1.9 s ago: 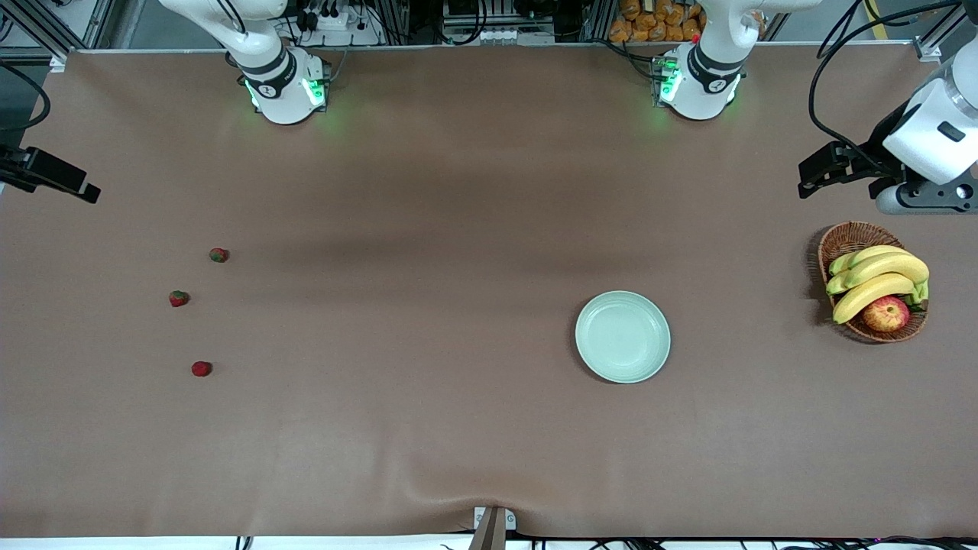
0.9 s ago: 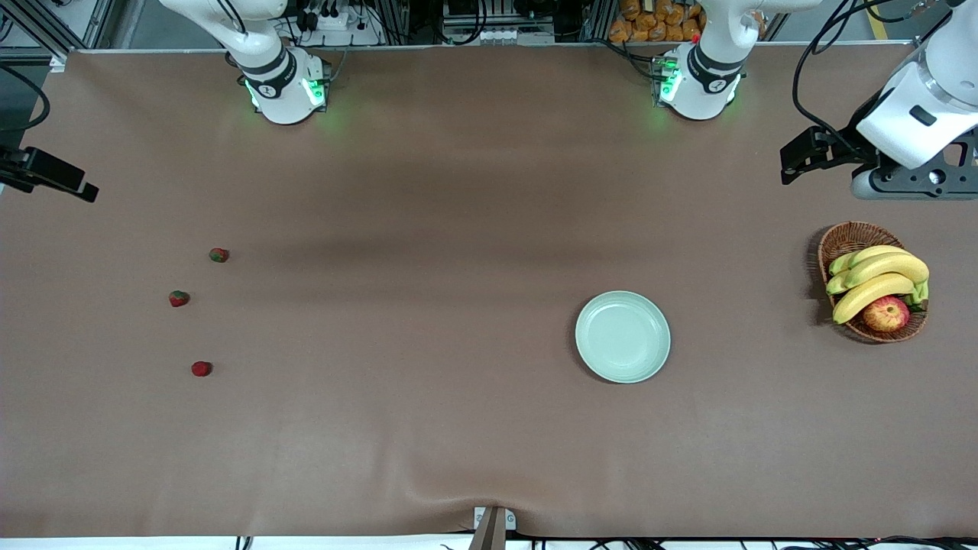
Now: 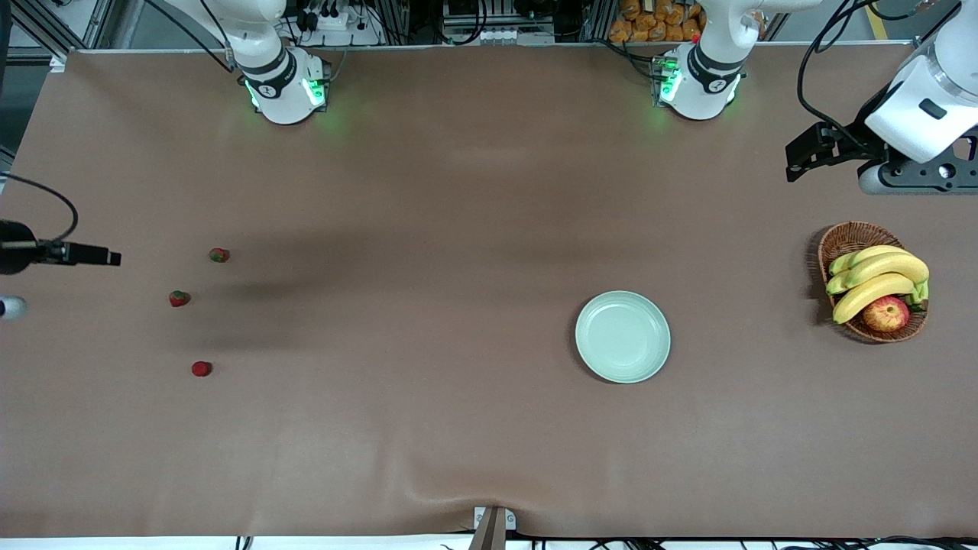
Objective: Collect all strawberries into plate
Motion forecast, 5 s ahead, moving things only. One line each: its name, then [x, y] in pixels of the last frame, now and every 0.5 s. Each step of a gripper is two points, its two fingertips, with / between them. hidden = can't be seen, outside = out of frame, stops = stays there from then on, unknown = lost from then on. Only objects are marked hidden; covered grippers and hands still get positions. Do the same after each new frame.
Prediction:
red strawberry: [202, 368] [202, 368] [202, 368] [202, 368] [211, 366] [235, 360] [259, 354] [323, 335] [382, 318] hidden hidden
robot's left gripper: [790, 177]/[856, 177] [792, 177]/[857, 177] [802, 182]/[868, 181] [799, 191]/[864, 190] [803, 190]/[869, 188] [796, 198]/[861, 197] [795, 199]/[860, 198] [797, 199]/[862, 198] [799, 189]/[865, 189] [809, 154]/[876, 152] [816, 124]/[884, 121]
robot's right gripper: [71, 257]/[117, 259] [111, 298]/[153, 301] [129, 349]/[169, 353] [166, 368]/[200, 370] [179, 374]/[207, 376] [195, 376]/[207, 376] [220, 361]/[231, 363] [325, 341]/[335, 347] [414, 299]/[424, 306] [468, 256]/[478, 263] [467, 245]/[491, 265]

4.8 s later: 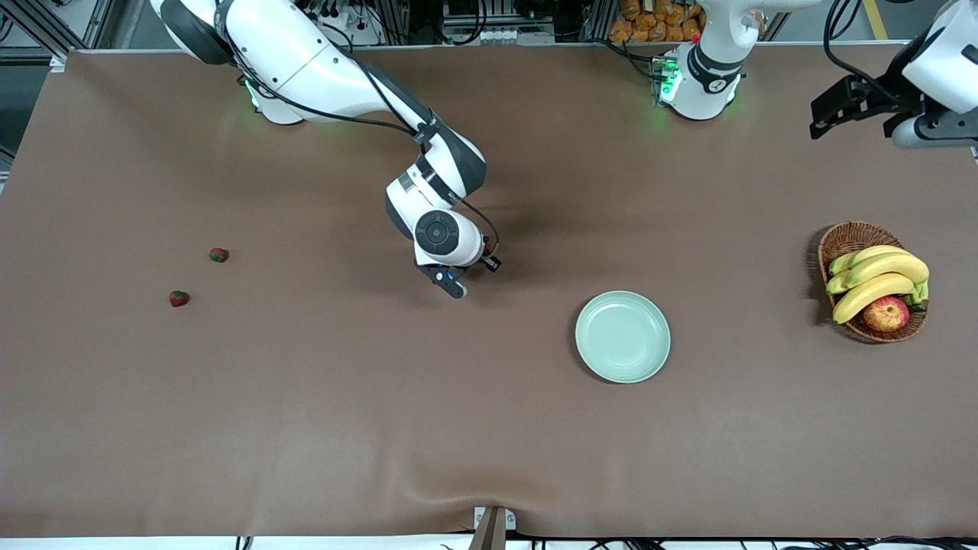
robot's left gripper: [813, 135]/[881, 132] [820, 121]/[888, 118] [820, 121]/[888, 118] [820, 121]/[889, 118] [818, 122]/[886, 119] [739, 183]/[801, 188] [584, 235]/[638, 243] [500, 262]/[545, 264] [471, 247]/[510, 251] [463, 249]/[501, 253] [465, 252]/[502, 253]
robot's right gripper: [472, 244]/[488, 257] [440, 259]/[470, 284] [285, 290]/[321, 315] [163, 286]/[206, 299] [122, 291]/[163, 298] [151, 296]/[186, 300] [154, 292]/[178, 293] [170, 297]/[186, 298] [165, 294]/[177, 295] [175, 290]/[188, 292] [193, 289]/[206, 292]

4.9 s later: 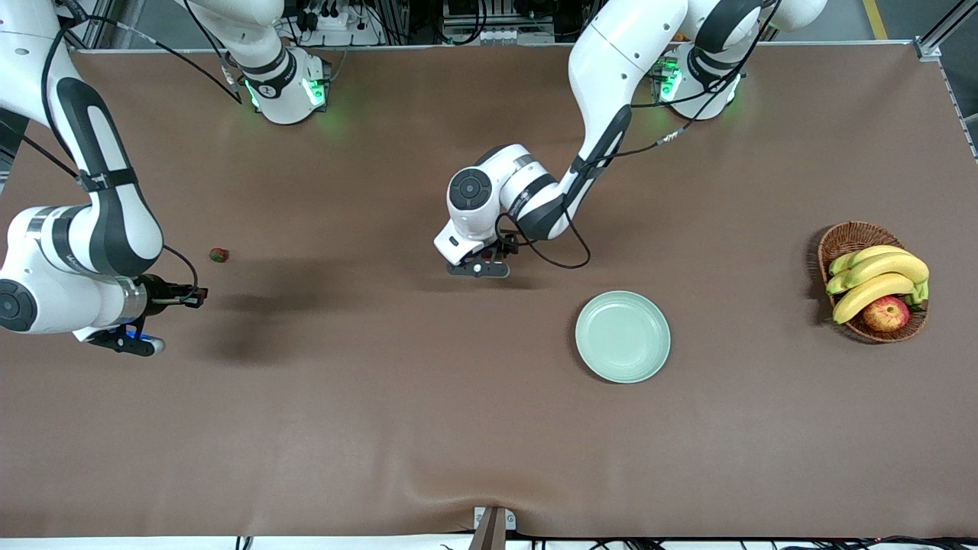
robot's left gripper: [465, 252]/[502, 253] [468, 249]/[502, 250] [471, 248]/[494, 249] [477, 250]/[490, 250] [537, 290]/[551, 287] [639, 343]/[652, 336] [617, 361]/[629, 355] [604, 367]/[639, 350] [591, 358]/[628, 340] [532, 329]/[568, 309] [461, 285]/[500, 274]
robot's right gripper: [190, 289]/[203, 292] [218, 288]/[231, 292] [254, 284]/[267, 289] [285, 281]/[297, 288] [365, 272]/[376, 280] [453, 253]/[463, 262] [471, 253]/[480, 261] [470, 251]/[486, 267] [435, 258]/[462, 288] [316, 283]/[350, 310] [211, 281]/[250, 299]

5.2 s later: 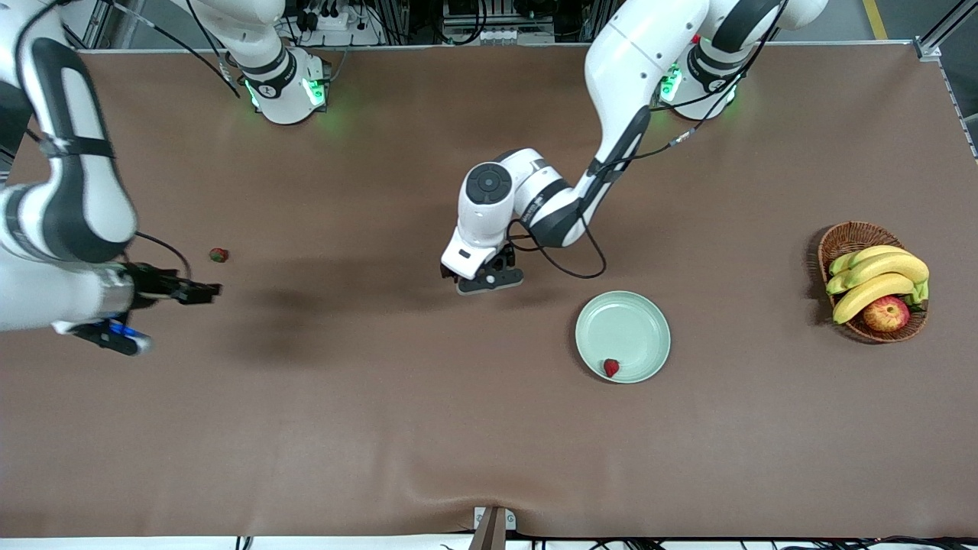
strawberry with green top: [218, 255] [218, 255] [218, 255] [218, 255] [218, 255] [218, 255] [215, 254] [246, 253] [329, 252] [371, 252] hidden
robot's left gripper: [456, 280]/[495, 272] [449, 265]/[487, 262] [452, 266]/[483, 263] [462, 263]/[476, 262] [502, 298]/[518, 294] [627, 340]/[640, 330] [642, 339]/[655, 330] [632, 347]/[662, 326] [620, 347]/[654, 323] [631, 355]/[667, 329] [602, 329]/[641, 306]
robot's right gripper: [180, 275]/[220, 289] [128, 266]/[166, 271] [176, 263]/[211, 266] [184, 257]/[214, 257] [196, 255]/[221, 255] [209, 254]/[222, 255] [208, 253]/[220, 253] [218, 257]/[231, 259] [302, 250]/[315, 256] [404, 251]/[415, 258] [453, 255]/[463, 263]

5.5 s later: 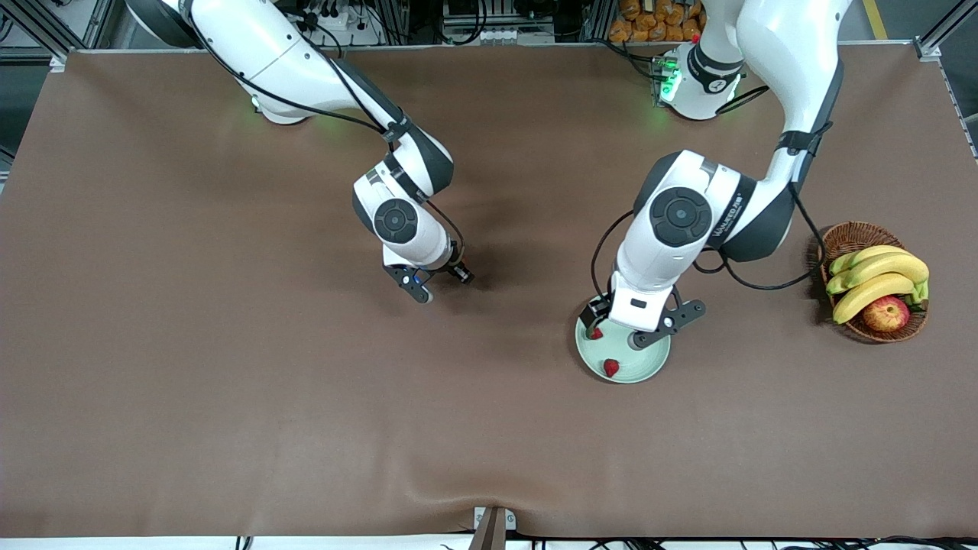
strawberry with green top: hidden [460, 261] [460, 261] hidden hidden hidden hidden hidden hidden [614, 316] [605, 312]
robot's left gripper: [594, 323]/[634, 301] [564, 310]/[604, 292] [489, 292]/[529, 283] [450, 268]/[489, 268] [443, 262]/[478, 264] [453, 266]/[466, 267] [468, 286]/[482, 285] [589, 350]/[602, 343] [628, 352]/[639, 344] [620, 359]/[651, 337] [700, 351]/[746, 327]
robot's right gripper: [447, 258]/[465, 275] [410, 260]/[438, 290] [313, 277]/[348, 306] [215, 284]/[253, 305] [121, 246]/[169, 258] [101, 205]/[157, 214] [95, 205]/[146, 216] [69, 190]/[117, 205] [25, 181]/[75, 197] [30, 162]/[83, 171] [26, 167]/[84, 176]

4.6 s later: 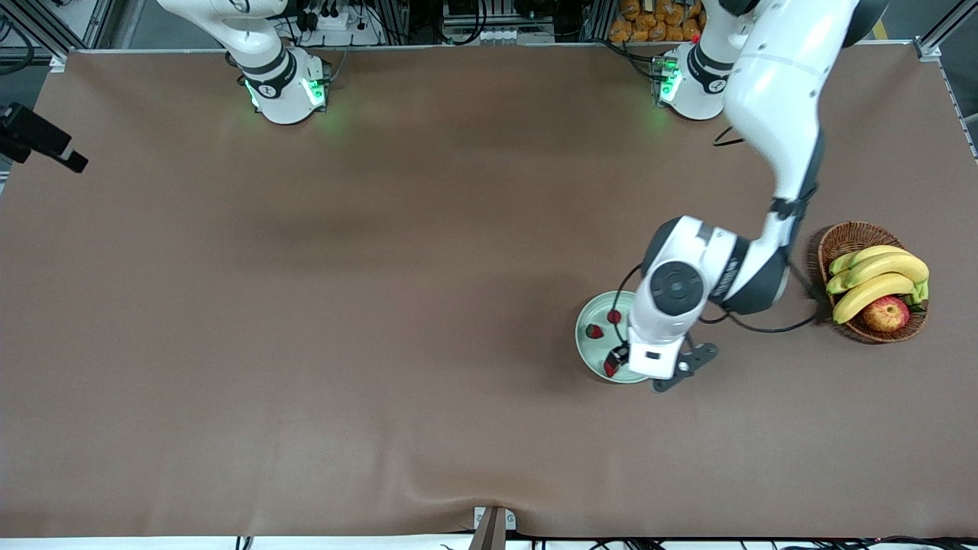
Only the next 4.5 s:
robot's left gripper: [624, 361]/[657, 338] [709, 344]/[757, 321] [789, 263]/[852, 251] [774, 188]/[841, 188] [784, 171]/[852, 176] [776, 169]/[841, 175] stops
robot's right gripper: [30, 159]/[83, 167] [25, 169]/[84, 178] [25, 182]/[84, 191] [31, 183]/[91, 191] [36, 183]/[96, 191] stops

